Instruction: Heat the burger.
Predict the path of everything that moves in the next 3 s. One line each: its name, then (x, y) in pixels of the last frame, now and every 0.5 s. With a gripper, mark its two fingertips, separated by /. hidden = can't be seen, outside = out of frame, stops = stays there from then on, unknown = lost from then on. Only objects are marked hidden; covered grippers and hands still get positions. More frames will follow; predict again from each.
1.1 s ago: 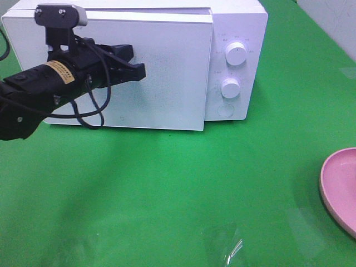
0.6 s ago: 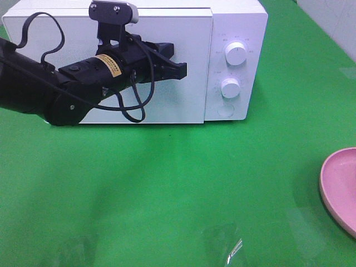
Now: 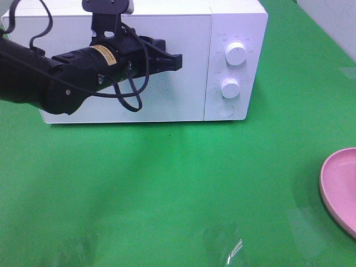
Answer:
black gripper: (181, 62)/(165, 46) (160, 128)/(165, 117) (95, 154)/(106, 144) outside outside outside outside

